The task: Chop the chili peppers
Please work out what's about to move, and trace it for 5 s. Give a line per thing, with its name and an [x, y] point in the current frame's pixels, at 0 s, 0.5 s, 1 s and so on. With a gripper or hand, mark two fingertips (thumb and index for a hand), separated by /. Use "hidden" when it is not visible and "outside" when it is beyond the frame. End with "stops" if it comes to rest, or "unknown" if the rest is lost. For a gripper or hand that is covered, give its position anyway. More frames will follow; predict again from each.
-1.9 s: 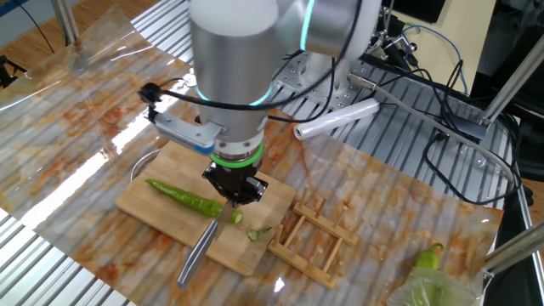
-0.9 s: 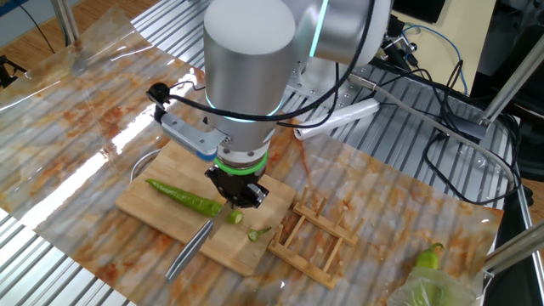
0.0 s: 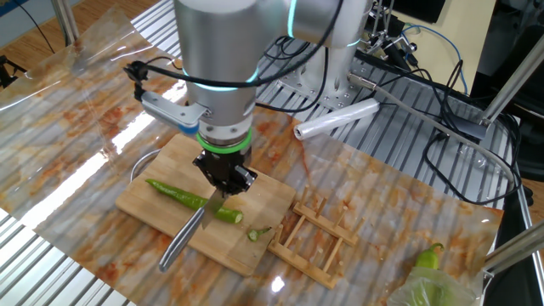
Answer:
steel knife: [207, 210] [210, 214] [214, 218] [217, 220] [220, 227] [220, 231] [219, 229] [219, 230] [219, 232] [221, 229] [222, 227]
gripper: [228, 197]/[227, 196] [233, 200]/[232, 200] [233, 203]/[233, 203] [234, 203]/[233, 203] [235, 215]/[235, 215] [236, 218]/[236, 218] [236, 218]/[236, 218] [238, 218]/[238, 218] [236, 221]/[236, 221] [239, 217]/[238, 217] [240, 216]/[240, 216]

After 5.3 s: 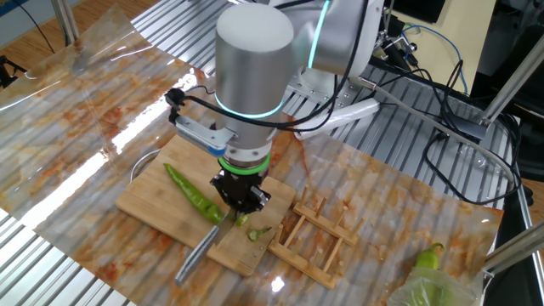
steel knife: [220, 226] [213, 219] [208, 215] [202, 210] [200, 209] [201, 214] [202, 223] [204, 223] [206, 221] [210, 220] [208, 212]
long green chili pepper: [196, 197] [195, 196] [195, 196] [195, 196] [195, 196] [192, 194] stops
gripper: [237, 212]/[236, 212] [233, 207]/[233, 207] [228, 205]/[228, 204] [219, 201]/[218, 201] [221, 200]/[220, 200] [222, 207]/[221, 206] [222, 218]/[222, 218] [224, 217]/[224, 217] [230, 211]/[230, 211] [232, 212]/[231, 211] [229, 205]/[228, 205]

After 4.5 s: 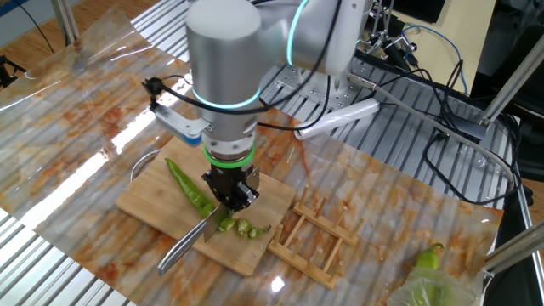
steel knife: [210, 220] [208, 212] [206, 207] [201, 204] [197, 204] [196, 210] [197, 218] [199, 219] [202, 216] stops
gripper: [231, 213]/[231, 213] [230, 207]/[230, 207] [229, 198]/[229, 198] [221, 194]/[221, 194] [216, 194]/[215, 194] [217, 197]/[216, 197] [217, 212]/[216, 211] [219, 211]/[219, 211] [224, 207]/[223, 207] [220, 214]/[220, 213] [223, 210]/[223, 210]

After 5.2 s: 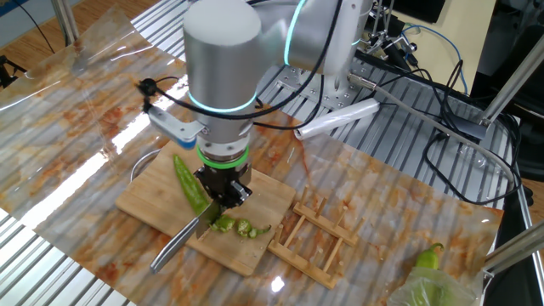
steel knife: [203, 217] [203, 211] [202, 206] [196, 203] [192, 203] [193, 209] [192, 213] [194, 213] [200, 212] [204, 209] [200, 207]
gripper: [224, 208]/[224, 207] [226, 201]/[225, 200] [224, 195]/[223, 194] [215, 190]/[214, 189] [213, 191]/[212, 191] [214, 205]/[213, 204] [214, 205]/[213, 205] [217, 203]/[217, 203] [224, 204]/[223, 204] [225, 202]/[225, 201] [220, 194]/[219, 194]

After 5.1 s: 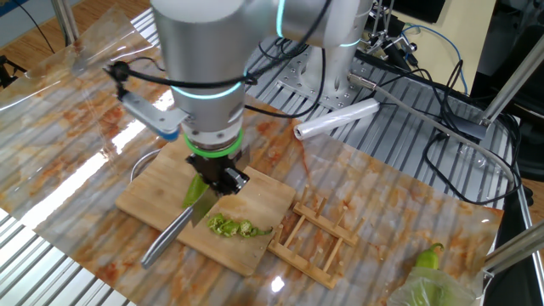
steel knife: [198, 207] [190, 198] [184, 191] [186, 192] [188, 189] [189, 185] [191, 183] [194, 182] [197, 180] [201, 185] [203, 187]
long green chili pepper: [198, 180] [198, 180] [198, 180] [187, 179] [187, 183] [189, 190] [191, 193] [194, 195] stops
green chili slices: [230, 226] [230, 226] [230, 226] [230, 226] [231, 226] [232, 227] [235, 228] [239, 230] [242, 232] stops
human hand: outside outside [153, 224]/[178, 213] [172, 201]/[193, 191] [175, 199]/[193, 190] [175, 201]/[190, 194] [160, 221]/[176, 214] [137, 253]/[155, 245] [114, 284]/[134, 275] [133, 266]/[158, 255] [163, 224]/[186, 215]
gripper: [218, 194]/[218, 194] [214, 185]/[214, 185] [208, 179]/[208, 178] [208, 181]/[208, 181] [213, 176]/[212, 175] [214, 172]/[214, 172] [215, 169]/[215, 169] [216, 168]/[216, 168] [219, 168]/[218, 167] [224, 170]/[224, 170] [226, 171]/[226, 170]

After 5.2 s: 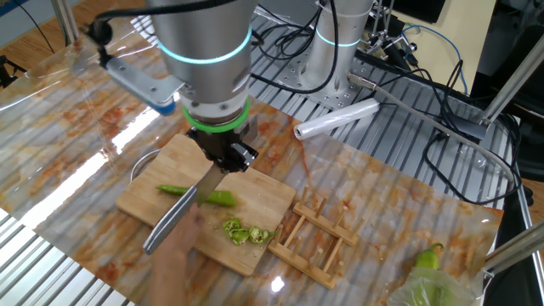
steel knife: [203, 185] [213, 176] [216, 180] [218, 184] [222, 190] [215, 195] [203, 200] [202, 201] [203, 202] [202, 205] [202, 211]
human hand: [173, 207]/[193, 199] [173, 197]/[190, 186] outside outside outside outside outside outside outside outside outside
gripper: [227, 170]/[226, 170] [233, 167]/[233, 166] [237, 166]/[237, 166] [242, 169]/[242, 168] [244, 176]/[243, 176] [238, 181]/[237, 180] [222, 186]/[221, 185] [218, 188]/[218, 188] [221, 192]/[221, 192] [218, 193]/[218, 193] [218, 196]/[217, 196]

